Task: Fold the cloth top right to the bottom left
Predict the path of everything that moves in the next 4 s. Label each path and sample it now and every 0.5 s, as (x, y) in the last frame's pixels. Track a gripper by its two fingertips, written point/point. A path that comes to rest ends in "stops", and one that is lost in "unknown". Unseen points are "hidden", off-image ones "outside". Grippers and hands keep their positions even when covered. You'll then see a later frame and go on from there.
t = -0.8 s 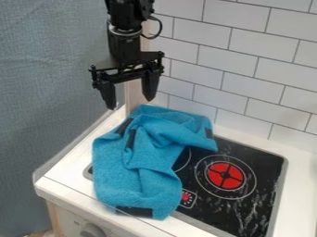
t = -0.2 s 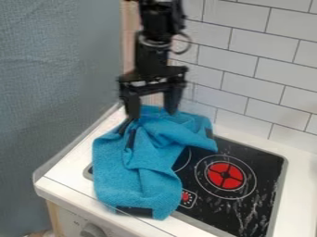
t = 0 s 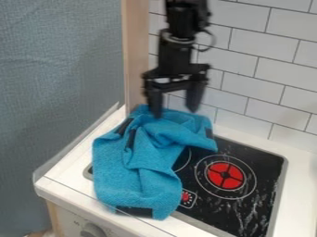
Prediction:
blue cloth: (147, 159) (147, 159) (147, 159) (150, 159) (151, 158) (153, 157) (151, 160) (145, 166) (142, 169)
robot gripper: (157, 118)/(193, 111) (185, 120)/(220, 126) (195, 137)/(228, 150) (206, 139)/(232, 147) (213, 139)/(228, 144) (217, 128)/(227, 132) (201, 118)/(211, 121) (160, 130)/(172, 135) (130, 156)/(142, 160)

